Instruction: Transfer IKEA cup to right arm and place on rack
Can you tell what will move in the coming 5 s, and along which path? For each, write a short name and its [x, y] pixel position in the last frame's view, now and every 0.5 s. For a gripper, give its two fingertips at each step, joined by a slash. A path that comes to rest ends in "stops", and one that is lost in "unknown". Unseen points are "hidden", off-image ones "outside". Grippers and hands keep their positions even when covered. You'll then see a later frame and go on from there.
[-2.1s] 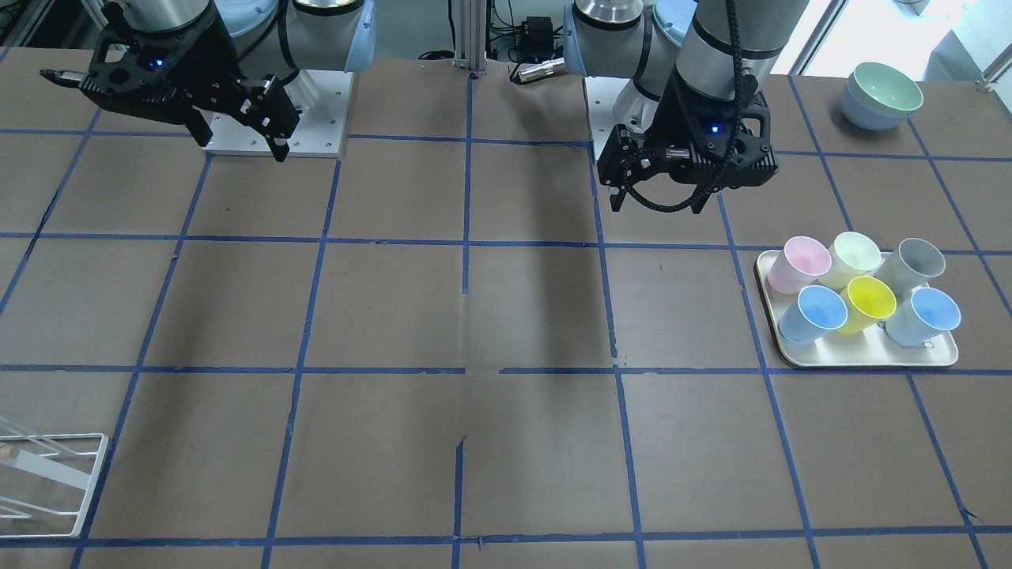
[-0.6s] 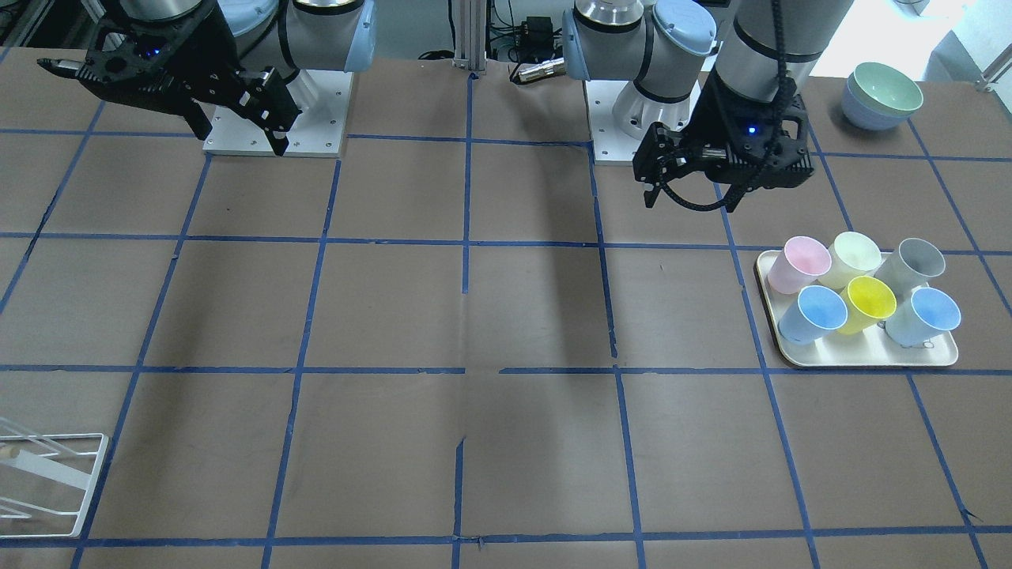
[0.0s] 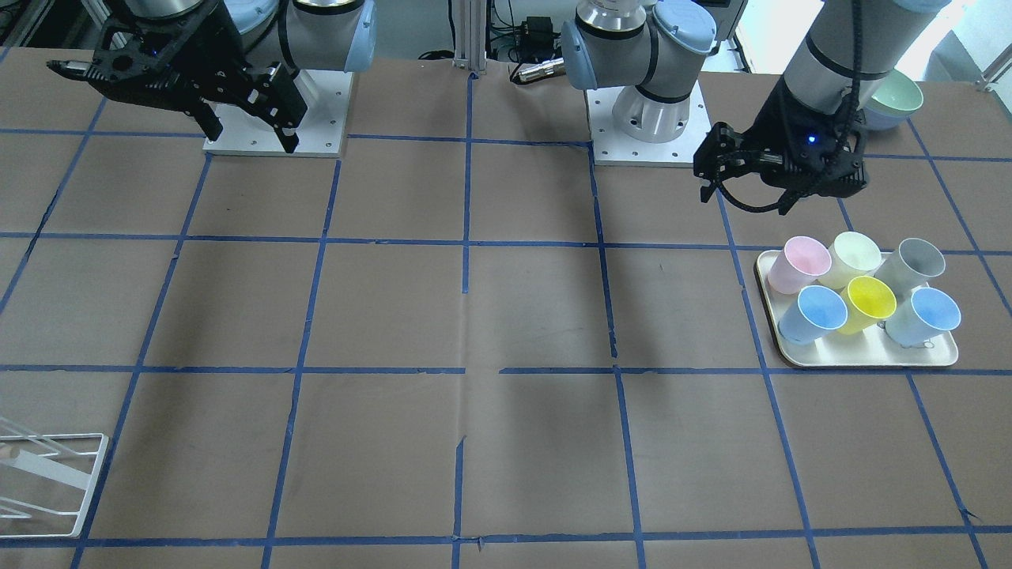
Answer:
pale pink cup: [799, 264] [799, 264] [799, 264] [799, 264] [799, 264] [799, 264] [799, 264] [799, 264] [799, 258] [795, 249] [723, 237]
robot's left gripper: [809, 209]/[742, 195] [855, 228]/[797, 210] [855, 263]/[801, 241] [842, 273]/[794, 252] [839, 273]/[795, 254] [831, 274]/[794, 258] [830, 274]/[793, 258] [818, 271]/[800, 263] [811, 266]/[810, 265] [823, 256]/[822, 256] [782, 238]/[781, 238]
robot's right gripper: [330, 142]/[266, 142] [393, 89]/[348, 130] [395, 63]/[379, 128] [400, 52]/[393, 125] [399, 76]/[404, 140] [403, 90]/[410, 141] [419, 60]/[426, 124] [416, 57]/[428, 123] [416, 59]/[428, 124] stops

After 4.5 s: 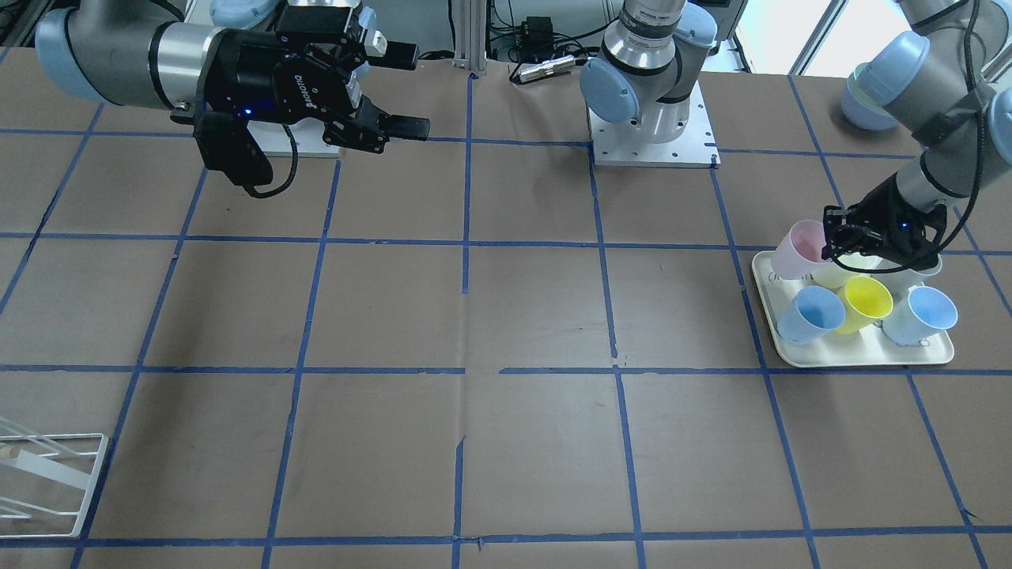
pale pink cup: [799, 250] [727, 238] [654, 224] [566, 166] [503, 121] [486, 96] [469, 72] [466, 68] [466, 68] [468, 65] [470, 59]
robot's left gripper: [823, 257]/[821, 257] [786, 239]/[785, 238] [678, 235]/[677, 234] [579, 200]/[578, 199] [508, 127]/[508, 126] [482, 98]/[483, 96] stops
robot's right gripper: [416, 62]/[427, 126] [413, 65]/[425, 129] [412, 65]/[425, 129] [401, 71]/[416, 135] [390, 92]/[406, 154] [390, 89]/[407, 148] [394, 60]/[412, 123] [426, 41]/[438, 105] [435, 40]/[445, 98] [443, 41]/[449, 88] [443, 29]/[450, 79]

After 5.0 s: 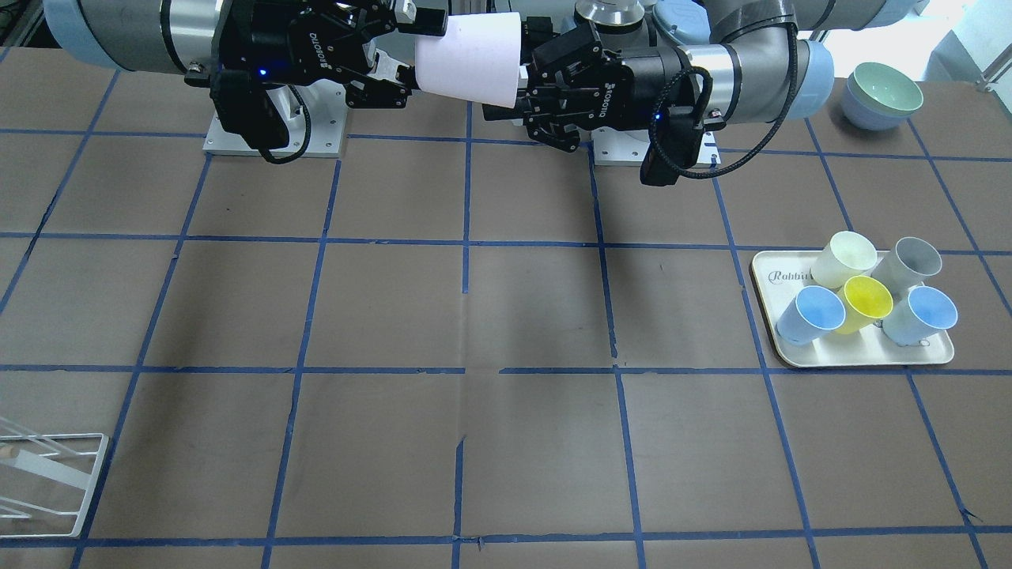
pale pink cup: [470, 58] [427, 76] [374, 103] [298, 150] [222, 196] [150, 245] [80, 294] [10, 343] [11, 362] [12, 380] [13, 399]
robot's left gripper: [481, 102]/[481, 93] [490, 126]/[495, 59] [495, 135]/[492, 70] [533, 190]/[503, 144] [612, 218]/[556, 194] [696, 203]/[626, 194] [718, 201]/[645, 195] [722, 226]/[648, 223] [730, 230]/[655, 229] stops
robot's right gripper: [443, 29]/[450, 78] [426, 38]/[435, 87] [343, 69]/[362, 116] [276, 137]/[277, 167] [229, 179]/[200, 192] [147, 212]/[98, 219] [74, 275]/[17, 281] [17, 319]/outside [7, 345]/outside [7, 363]/outside [20, 375]/outside

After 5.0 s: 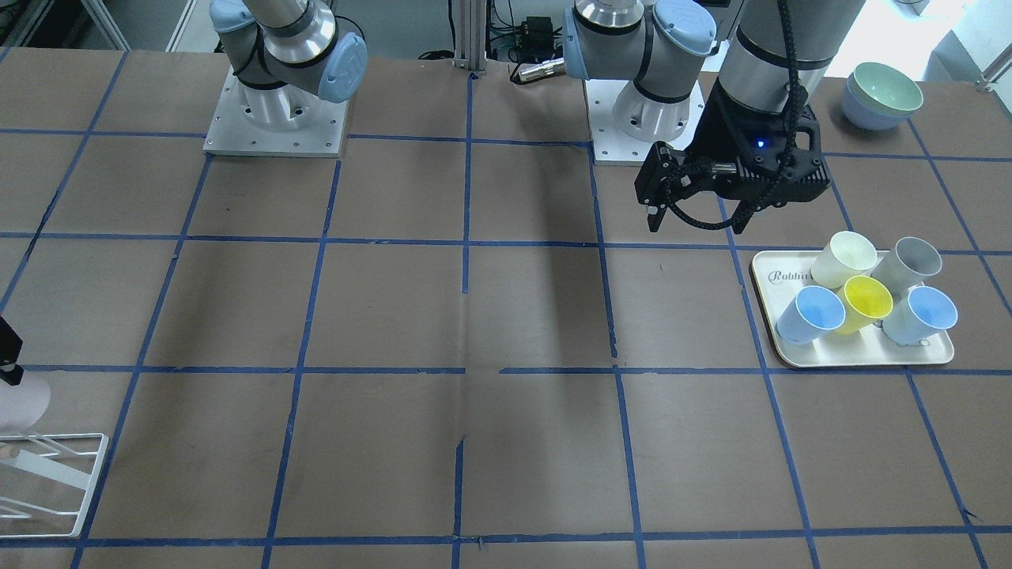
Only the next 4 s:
robot's right gripper: [21, 376]/outside [32, 386]/outside [38, 389]/outside [39, 389]/outside [33, 374]/outside [59, 292]/outside [153, 255]/[81, 249] [266, 231]/[194, 222] [296, 189]/[224, 181]

